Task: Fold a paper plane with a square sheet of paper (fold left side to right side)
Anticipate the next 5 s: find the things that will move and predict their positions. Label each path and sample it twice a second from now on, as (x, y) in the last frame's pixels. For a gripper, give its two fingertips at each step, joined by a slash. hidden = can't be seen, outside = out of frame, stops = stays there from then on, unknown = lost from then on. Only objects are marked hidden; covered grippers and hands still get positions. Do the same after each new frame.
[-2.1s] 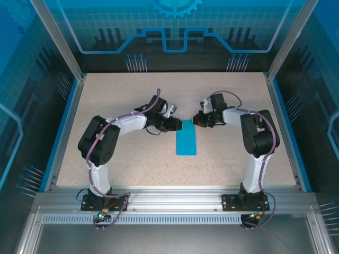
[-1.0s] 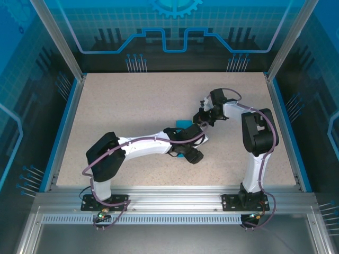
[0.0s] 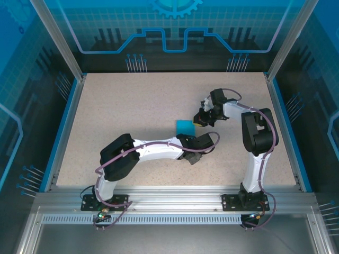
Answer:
robot's left gripper: (191, 149)/(194, 154) (191, 151)/(191, 151) (189, 148)/(189, 148) (185, 146)/(185, 146) (182, 146)/(182, 146) (180, 143)/(180, 143) stops
robot's right gripper: (193, 124)/(193, 124) (193, 124)/(193, 124) (198, 115)/(203, 117) (198, 145)/(198, 145) (193, 154)/(193, 154) (194, 154)/(194, 154) (194, 154)/(194, 154) (194, 154)/(194, 154) (194, 154)/(194, 154) (194, 154)/(194, 154) (190, 144)/(190, 144)

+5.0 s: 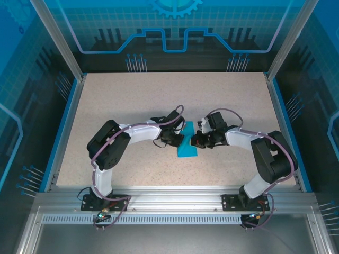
robot's left gripper: (178, 143)/(178, 143) (178, 143)/(178, 144) (178, 143)/(179, 143) (178, 143)/(179, 144) (178, 139)/(181, 141) (183, 153)/(186, 154) (181, 154)/(184, 154) (181, 155)/(184, 156) stops
robot's right gripper: (190, 144)/(190, 144) (185, 140)/(185, 140) (187, 141)/(187, 141) (189, 143)/(189, 143) stops

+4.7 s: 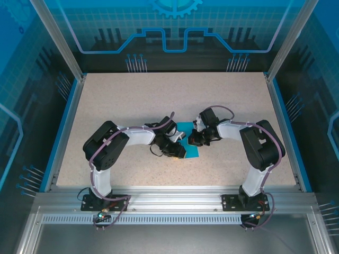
robot's right gripper: (189, 144)/(189, 144) (189, 140)/(189, 140) (186, 143)/(186, 143) (186, 147)/(186, 147) (186, 147)/(186, 147) (187, 145)/(187, 145) (189, 145)/(189, 145) (196, 139)/(196, 139) (196, 144)/(196, 144) (185, 153)/(185, 153) (184, 152)/(184, 152)

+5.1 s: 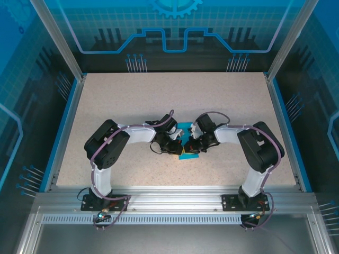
blue sheet of paper: (187, 140) (187, 140) (187, 140) (186, 140) (186, 140) (186, 139) (185, 139) (186, 134) (191, 108) (189, 95) (185, 97)
robot's left gripper: (181, 155)/(181, 155) (181, 155)/(181, 155) (181, 155)/(182, 155) (176, 144)/(181, 145) (176, 142)/(182, 143) (177, 142)/(178, 143) (177, 142)/(178, 142) (168, 134)/(175, 134) (159, 111)/(168, 109) (177, 108)/(182, 108) (183, 109)/(185, 108)
robot's right gripper: (184, 152)/(184, 152) (186, 149)/(186, 149) (192, 144)/(192, 144) (201, 140)/(204, 142) (199, 142)/(203, 144) (195, 141)/(199, 143) (184, 143)/(189, 145) (185, 138)/(185, 138) (194, 109)/(194, 109) (189, 103)/(189, 103) (187, 102)/(187, 102)

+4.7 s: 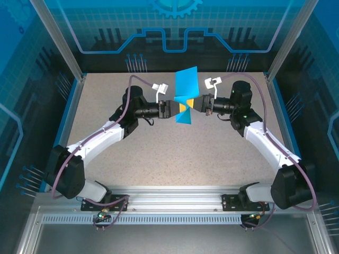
blue sheet of paper: (186, 95) (184, 99) (183, 103) (172, 116) (168, 128) (170, 136) (170, 138) stops
robot's left gripper: (182, 109)/(185, 108) (183, 108)/(184, 108) (180, 114)/(181, 114) (166, 127)/(167, 127) (163, 137)/(166, 139) (173, 141)/(181, 146) (160, 129)/(171, 129) (159, 137)/(168, 134) (159, 140)/(169, 137) (163, 139)/(166, 138) (166, 140)/(166, 139)
robot's right gripper: (187, 102)/(187, 102) (187, 103)/(188, 103) (197, 106)/(204, 106) (228, 122)/(243, 129) (227, 126)/(243, 133) (224, 127)/(240, 133) (204, 133)/(214, 135) (187, 130)/(197, 131) (186, 130)/(197, 130) (183, 135)/(193, 133) (168, 159)/(177, 146)

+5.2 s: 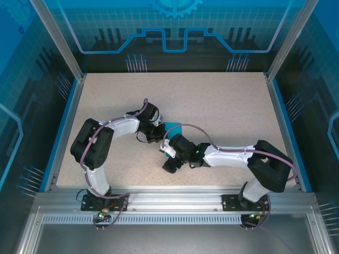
robot's left gripper: (167, 140)/(167, 140) (167, 140)/(167, 140) (167, 140)/(167, 140) (156, 137)/(160, 135) (170, 130)/(172, 129) (172, 135)/(174, 135) (173, 135)/(174, 135) (173, 135)/(174, 135) (173, 135)/(174, 135) (172, 135)/(176, 134) (161, 124)/(164, 123)
robot's right gripper: (165, 164)/(174, 150) (165, 159)/(170, 149) (167, 154)/(168, 153) (169, 153)/(169, 153) (167, 155)/(167, 155) (170, 151)/(170, 151) (175, 147)/(175, 147) stops

